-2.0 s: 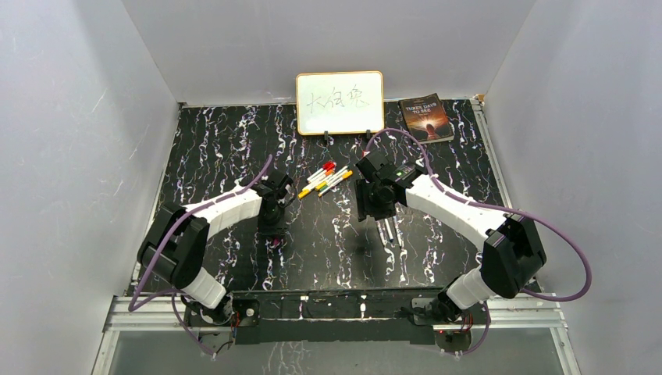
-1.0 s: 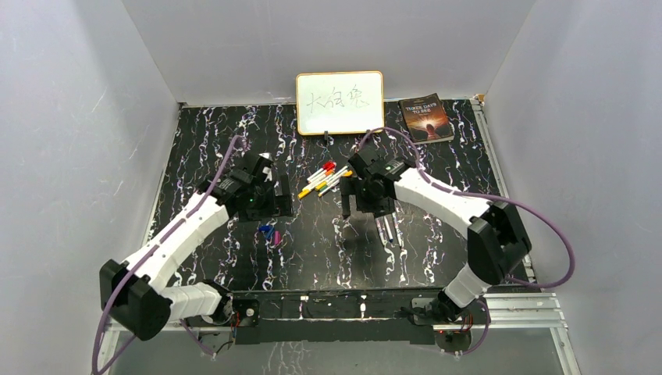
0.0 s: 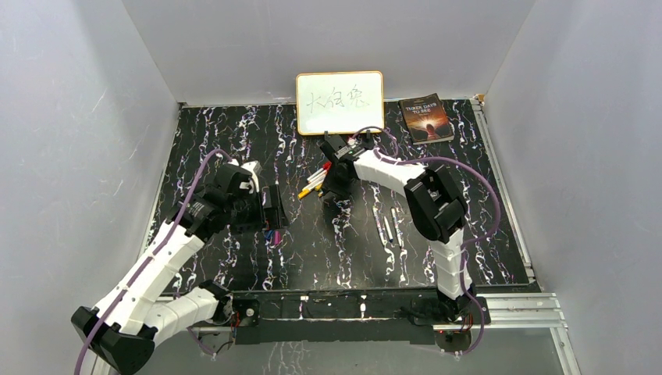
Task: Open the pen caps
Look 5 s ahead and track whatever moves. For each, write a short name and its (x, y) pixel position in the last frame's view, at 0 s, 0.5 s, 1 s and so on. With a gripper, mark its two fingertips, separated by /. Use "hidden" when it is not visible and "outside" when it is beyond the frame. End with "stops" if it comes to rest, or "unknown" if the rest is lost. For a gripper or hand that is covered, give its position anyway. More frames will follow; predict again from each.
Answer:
white pen with orange end: (332, 186) (332, 186) (332, 186) (333, 187) (336, 188) (344, 191) (346, 196) (338, 210) (327, 225) stops
robot's left gripper: (258, 228)/(288, 223) (256, 233)/(286, 230) (256, 236)/(286, 232) (255, 238)/(285, 235) (255, 239)/(285, 237) (255, 241)/(285, 238) (264, 237)/(292, 232) (289, 227)/(311, 216) stops
robot's right gripper: (328, 193)/(337, 198) (327, 190)/(335, 195) (326, 188)/(332, 192) (328, 190)/(332, 193) (335, 194)/(341, 197) (348, 202)/(351, 203) (355, 210)/(358, 210) (335, 228)/(339, 227) (329, 238)/(332, 237) stops

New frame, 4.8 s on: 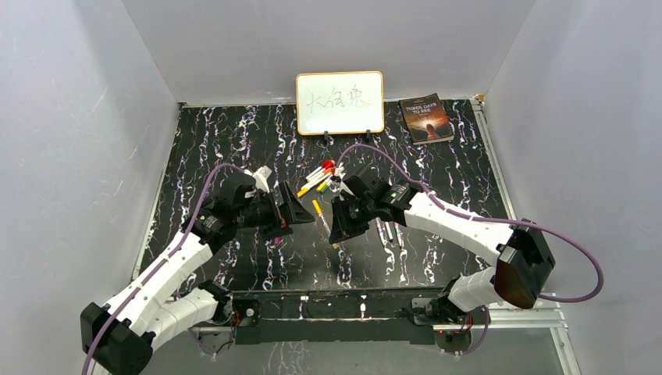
white pen with orange end: (328, 229) (328, 229) (319, 239) (310, 249) (306, 251) (305, 251) (304, 252) stops
orange pen cap: (318, 207) (318, 207) (308, 217) (297, 227) (295, 230) hidden hidden (294, 232) (294, 232) hidden hidden
robot's left gripper: (292, 230)/(313, 217) (292, 230)/(313, 217) (292, 233)/(312, 219) (292, 233)/(311, 218) (295, 233)/(307, 222) (298, 230)/(304, 225) (299, 229)/(302, 226) (299, 228)/(301, 227) stops
robot's right gripper: (331, 240)/(334, 240) (331, 240)/(334, 240) (325, 243)/(328, 243) (312, 263)/(315, 262) (310, 261)/(312, 260) (308, 260)/(311, 259) (306, 265)/(309, 264) (304, 266)/(311, 263) (293, 259)/(302, 256) (290, 254)/(293, 253) (289, 257)/(292, 256)

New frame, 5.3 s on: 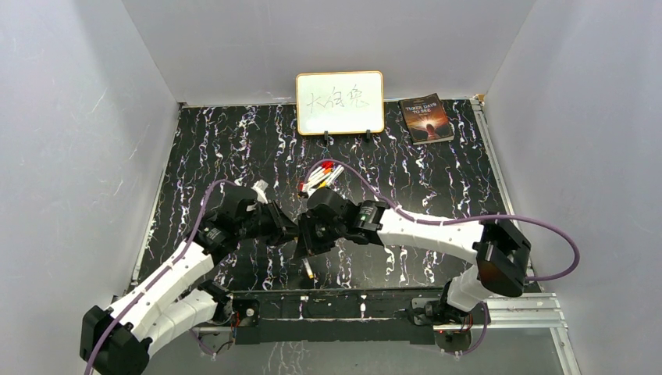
white pen with orange end: (303, 258) (316, 262) (328, 266) (342, 264) (359, 246) (376, 228) (375, 228) stops
orange pen cap: hidden hidden hidden (289, 223) (285, 231) (281, 240) stops
robot's left gripper: (301, 232)/(303, 230) (306, 230)/(308, 228) (299, 213)/(301, 211) (291, 224)/(293, 222) (286, 232)/(288, 230) (286, 233)/(288, 232) (286, 234)/(288, 232) (286, 235)/(288, 233) (287, 237)/(289, 235) (282, 234)/(285, 233) (278, 238)/(281, 238)
robot's right gripper: (295, 257)/(298, 257) (301, 255)/(304, 254) (319, 277)/(322, 276) (337, 256)/(341, 255) (366, 225)/(369, 224) (374, 224)/(378, 224) (373, 231)/(376, 230) (372, 231)/(376, 230) (369, 231)/(376, 230) (368, 233)/(381, 231) (361, 221)/(380, 219)

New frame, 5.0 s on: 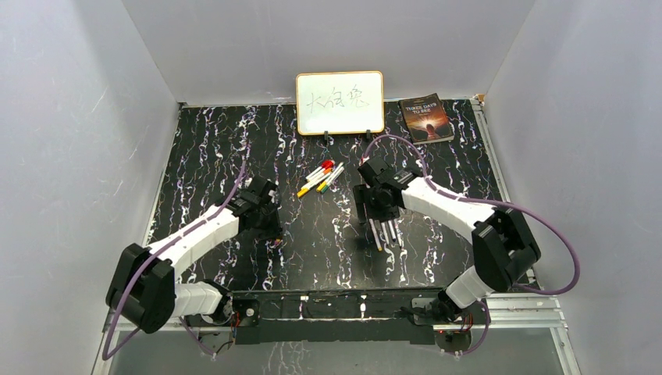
robot's left gripper: (279, 237)/(281, 237) (278, 240)/(281, 239) (275, 243)/(279, 242) (273, 243)/(283, 242) (268, 231)/(287, 228) (264, 220)/(293, 214) (265, 219)/(296, 212) (259, 225)/(289, 220) (255, 233)/(285, 228) (256, 237)/(285, 233) (257, 238)/(286, 235)
robot's right gripper: (361, 223)/(381, 220) (358, 221)/(378, 219) (356, 221)/(376, 219) (356, 223)/(377, 222) (351, 224)/(378, 222) (341, 223)/(369, 222) (320, 205)/(347, 208) (321, 181)/(329, 183) (332, 183)/(339, 186) (336, 176)/(344, 179) (334, 177)/(341, 180)

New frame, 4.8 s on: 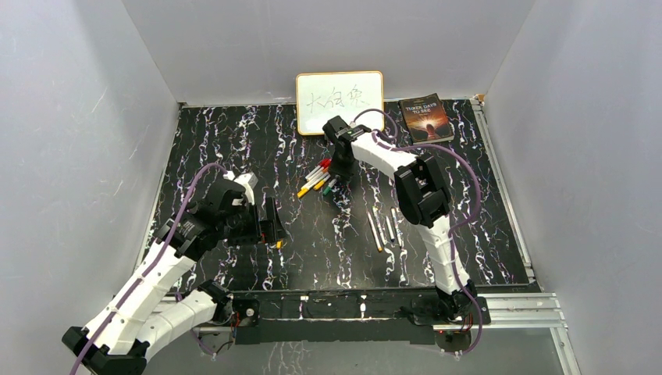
white pen with green tip: (337, 177) (341, 183) (344, 190) (336, 203) (330, 208) (327, 212) stops
green pen cap: (326, 191) (334, 199) (343, 208) (339, 222) hidden (328, 234) (328, 234) hidden hidden hidden hidden
robot's left gripper: (257, 238)/(286, 235) (258, 240)/(287, 237) (277, 247)/(302, 242) (297, 236)/(317, 226) (322, 236)/(341, 227) (329, 228)/(340, 222) (332, 230)/(338, 226) (334, 232)/(335, 231) (334, 233)/(336, 232) (331, 236)/(333, 235) (331, 242)/(333, 241)
robot's right gripper: (335, 178)/(340, 180) (343, 184)/(348, 185) (350, 196)/(354, 196) (333, 205)/(337, 205) (328, 209)/(331, 209) (325, 213)/(328, 214) (324, 212)/(328, 213) (324, 210)/(327, 211) (318, 212)/(328, 216) (321, 220)/(324, 220) (328, 199)/(330, 201)

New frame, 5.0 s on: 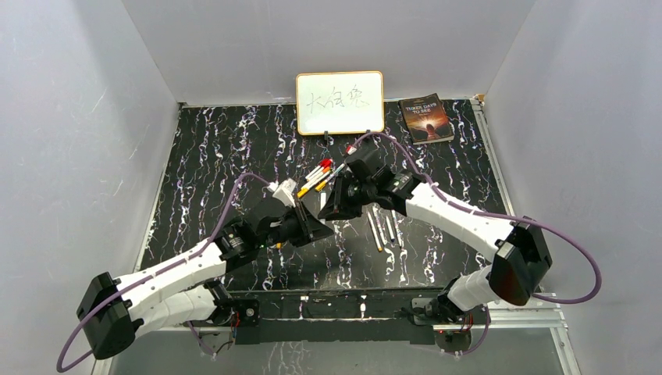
white pen with green tip: (323, 211) (353, 163) (364, 191) (364, 216) (365, 229) (368, 232) stops
robot's left gripper: (330, 234)/(332, 233) (328, 267)/(330, 266) (324, 272)/(326, 271) (325, 270)/(327, 270) (324, 270)/(326, 270) (317, 267)/(319, 267) (293, 253)/(296, 252) (282, 248)/(285, 247) (282, 246)/(286, 246) (280, 247)/(286, 247) (273, 230)/(300, 227)
robot's right gripper: (322, 214)/(325, 215) (351, 166)/(353, 168) (364, 198)/(367, 199) (364, 234)/(367, 233) (369, 239)/(372, 238) (374, 240)/(379, 238) (371, 238)/(377, 236) (367, 235)/(375, 233) (364, 234)/(373, 232) (363, 235)/(373, 233) (333, 211)/(358, 206)

